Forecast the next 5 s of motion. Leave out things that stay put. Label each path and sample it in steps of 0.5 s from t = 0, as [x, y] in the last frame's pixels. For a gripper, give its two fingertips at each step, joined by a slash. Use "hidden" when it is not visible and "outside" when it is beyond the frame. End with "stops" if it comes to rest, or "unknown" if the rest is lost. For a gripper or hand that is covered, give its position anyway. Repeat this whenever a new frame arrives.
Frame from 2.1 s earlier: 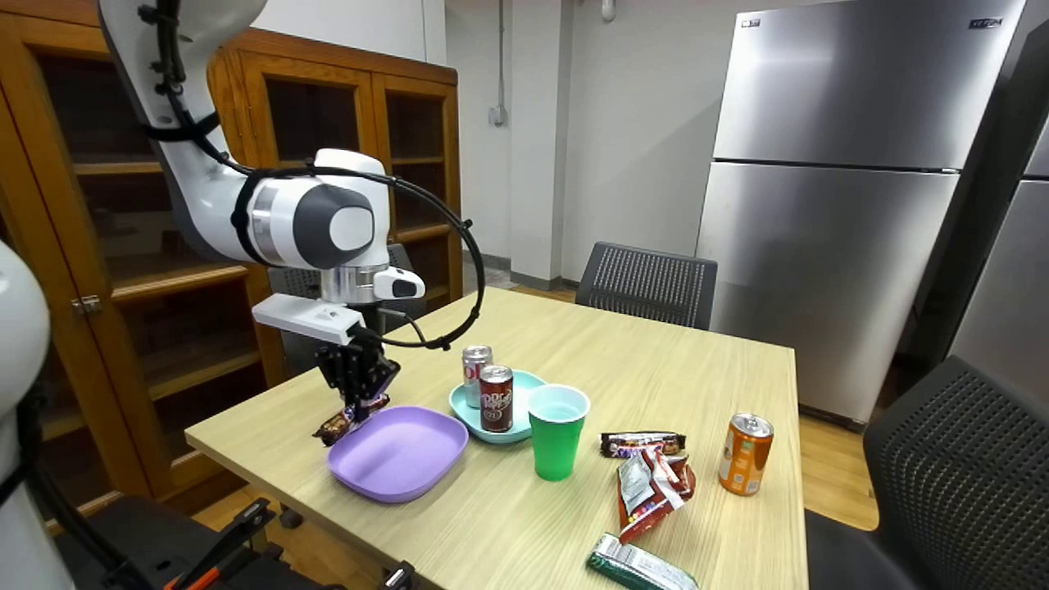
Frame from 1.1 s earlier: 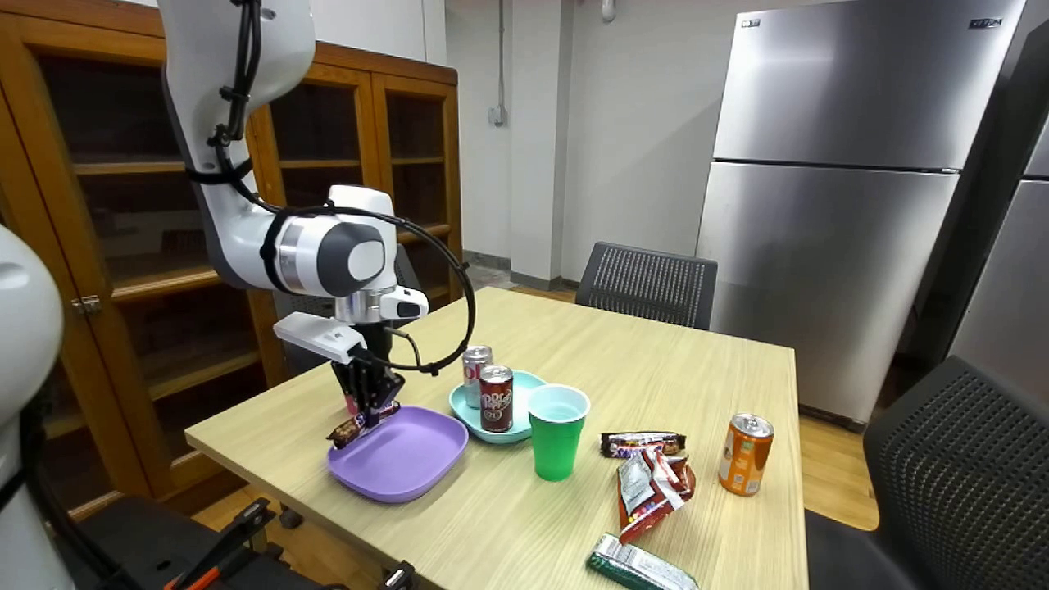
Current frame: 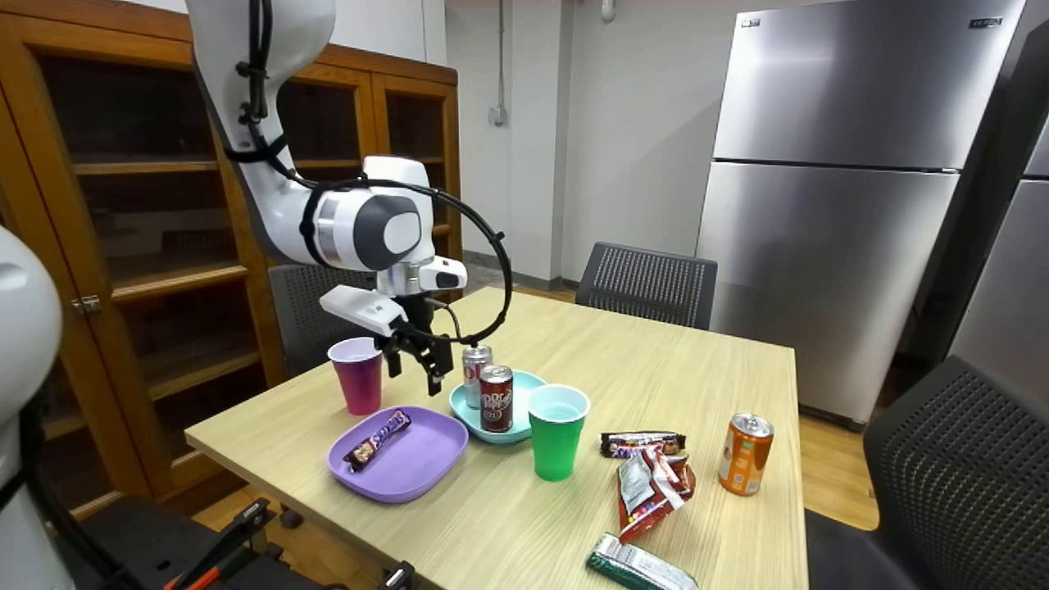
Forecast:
gripper: [434, 391]/[396, 376] [471, 349]/[432, 333] [524, 328]/[486, 312] [584, 318]/[548, 298] [600, 323]/[565, 302] [610, 327]/[576, 304] [645, 350]/[614, 324] [657, 378]/[627, 352] [657, 404]/[628, 378] [664, 426]/[634, 399] [664, 442]/[633, 413]

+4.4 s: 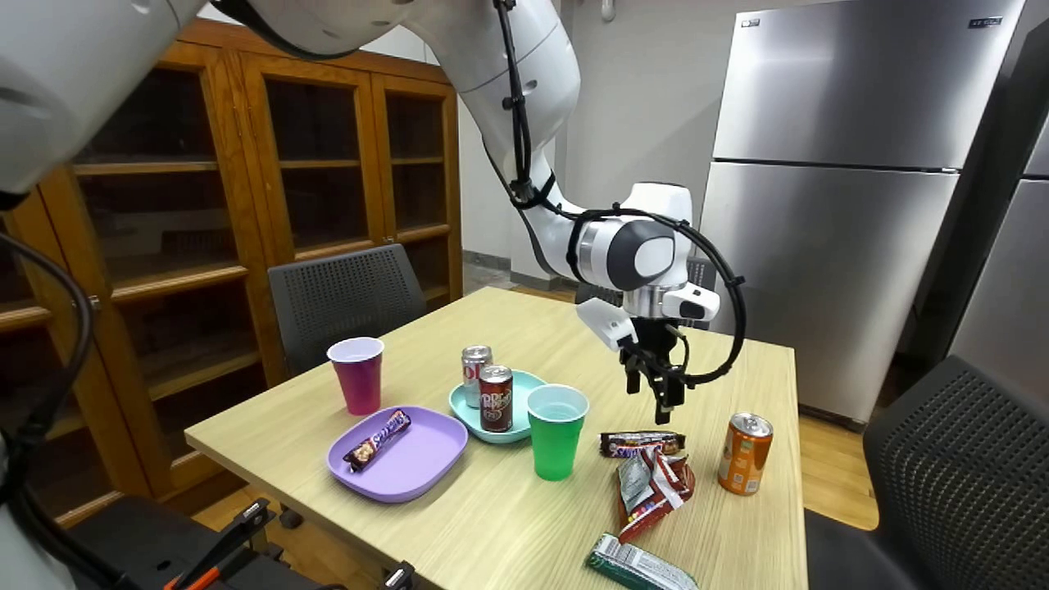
brown Snickers bar: [643, 444] [643, 444] [643, 444] [643, 445] [644, 447] [659, 427] [668, 390] [641, 366] [594, 353] [547, 340] [501, 345]
gripper: [662, 423]/[632, 395] [665, 439]/[634, 411] [660, 451]/[630, 422] [654, 455]/[632, 433] [644, 449]/[640, 444] [656, 434]/[656, 434] [672, 386]/[671, 386] [650, 359]/[650, 359] [600, 344]/[599, 344] [548, 338]/[548, 337] [503, 340]/[502, 340]

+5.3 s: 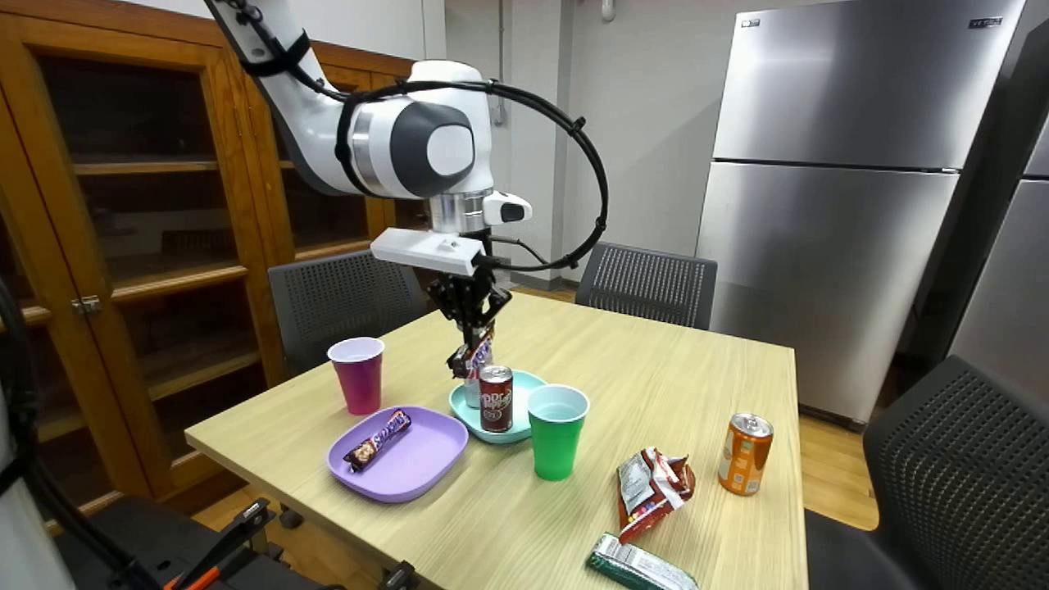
brown Snickers bar: [470, 349] [439, 368] [406, 383] [390, 392] [387, 406] [387, 422] [389, 437] [393, 444] stops
gripper: [474, 345]/[473, 345] [442, 364]/[441, 364] [409, 379]/[409, 379] [388, 384]/[388, 384] [390, 401]/[389, 401] [387, 413]/[386, 412] [397, 423]/[387, 418] [427, 413]/[393, 395] [474, 383]/[431, 364] [518, 345]/[477, 325] [569, 330]/[531, 307]

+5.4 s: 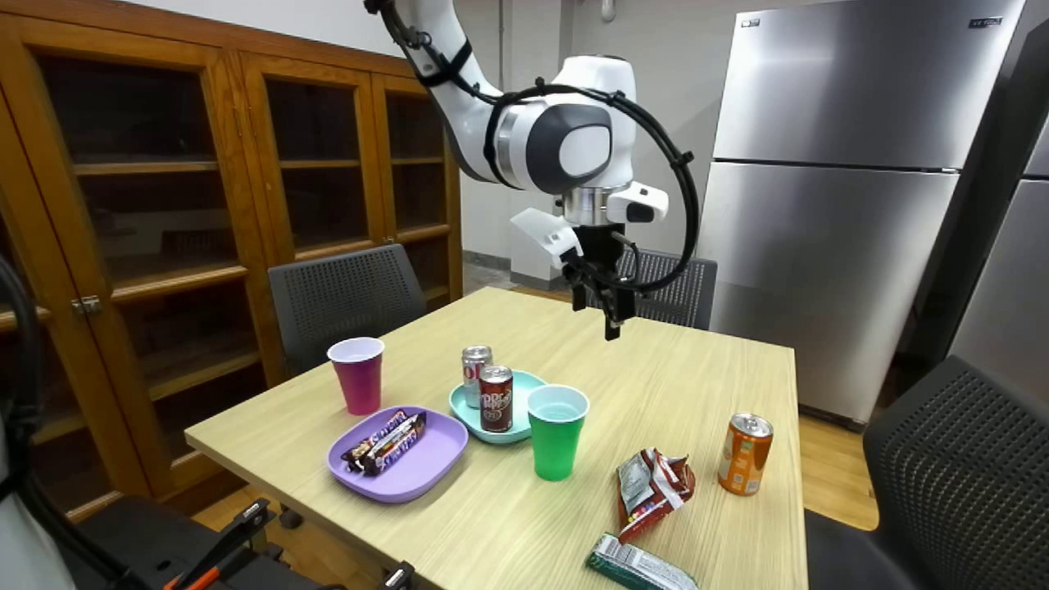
gripper: [614, 338]/[581, 312] [658, 361]/[628, 332] [655, 360]/[625, 332] [656, 362]/[626, 333] [689, 383]/[659, 352] [717, 405]/[690, 373] [734, 421]/[712, 390] [746, 432]/[724, 403] [760, 434]/[737, 405] [769, 432]/[745, 403] [769, 433]/[745, 404]

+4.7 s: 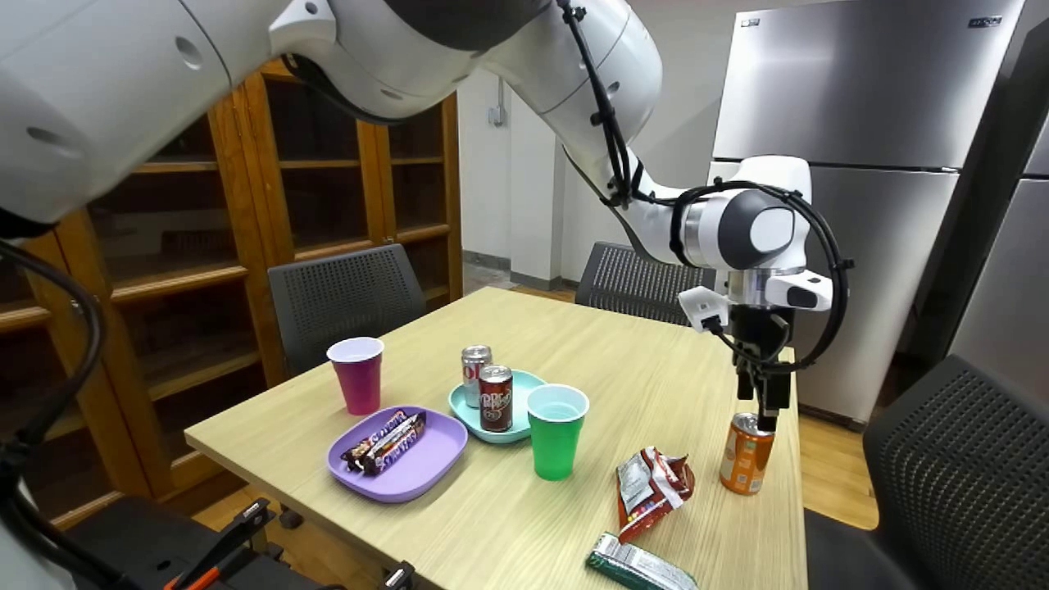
orange soda can: [746, 454] [746, 454] [746, 454] [746, 454] [746, 454] [747, 451] [749, 447] [747, 437] [714, 404] [667, 381] [623, 374]
gripper: [769, 432]/[745, 403] [769, 433]/[745, 404] [769, 434]/[744, 405] [766, 437]/[742, 407] [760, 450]/[737, 419] [757, 459]/[736, 432] [759, 458]/[741, 437] [763, 447]/[740, 425] [730, 409]/[706, 389] [681, 388]/[657, 369] [633, 380]/[610, 363]

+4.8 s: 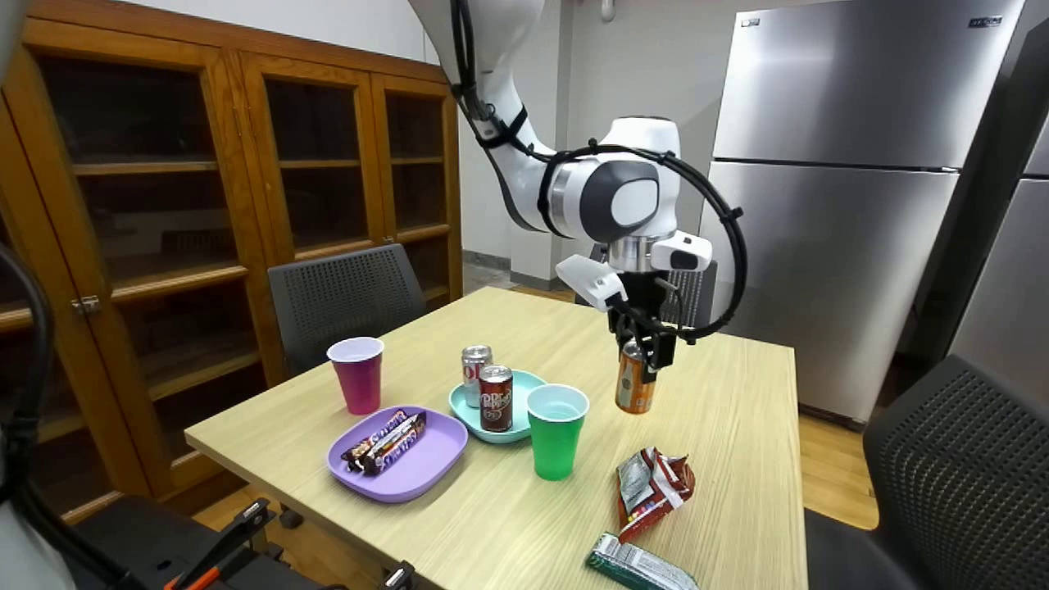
orange soda can: [636, 377] [604, 371] [580, 365] [562, 366] [549, 372] [537, 378] [536, 383] [534, 393] stops
gripper: [649, 383]/[626, 365] [616, 376]/[592, 360] [592, 366]/[569, 352] [569, 360]/[547, 347] [552, 367]/[531, 354] [548, 380]/[529, 367] [548, 383]/[528, 370] [557, 375]/[529, 356] [579, 348]/[549, 329] [613, 327]/[576, 307] [638, 330]/[593, 307]

